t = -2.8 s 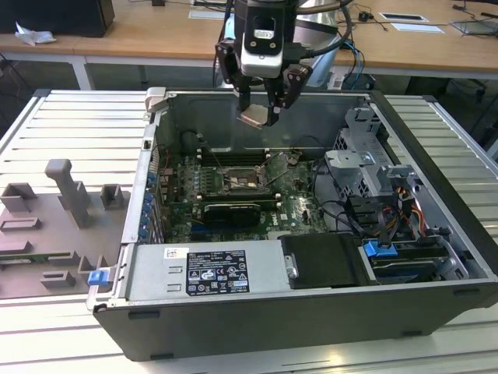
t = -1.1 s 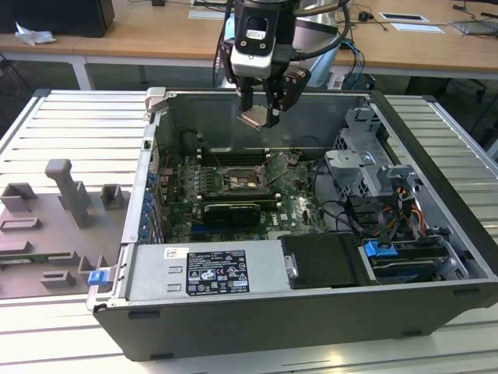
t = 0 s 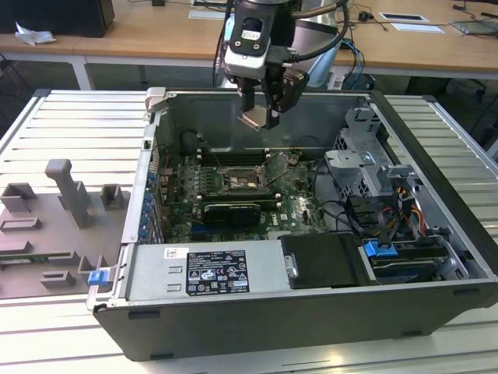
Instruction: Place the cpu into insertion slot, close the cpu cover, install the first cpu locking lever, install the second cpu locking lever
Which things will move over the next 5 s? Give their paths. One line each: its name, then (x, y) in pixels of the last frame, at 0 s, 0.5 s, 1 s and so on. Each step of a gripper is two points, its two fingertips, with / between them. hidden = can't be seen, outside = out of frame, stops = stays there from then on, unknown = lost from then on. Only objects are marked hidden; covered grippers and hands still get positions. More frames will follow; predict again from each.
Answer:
silver CPU chip: (257, 118) (257, 120) (257, 121) (257, 122) (258, 123) (258, 125) (259, 126) (259, 128) (259, 132) (258, 138) (258, 143)
gripper: (270, 129)/(249, 116) (270, 130)/(250, 116) (269, 132)/(252, 117) (269, 133)/(254, 118) (268, 135)/(255, 119) (266, 137)/(255, 120) (265, 139)/(256, 122) (264, 141)/(257, 124) (263, 144)/(259, 126) (260, 149)/(257, 132) (259, 156)/(257, 139)

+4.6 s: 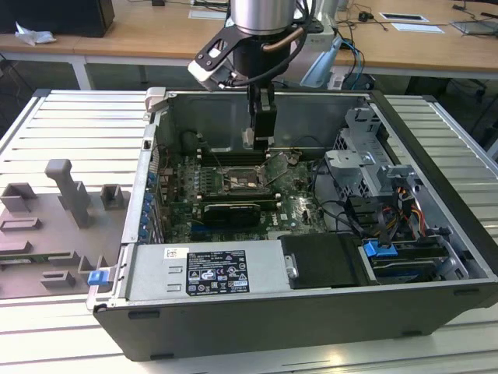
silver CPU chip: (258, 139) (258, 144) (257, 149) (256, 154) (255, 159) (252, 165) (249, 170) (248, 170) stops
gripper: (260, 151)/(257, 134) (259, 158)/(256, 140) (259, 162)/(256, 145) (258, 167)/(255, 149) (257, 172)/(253, 154) (254, 177)/(251, 160) (251, 183)/(247, 165) (249, 184)/(246, 167) (248, 183)/(245, 166) stops

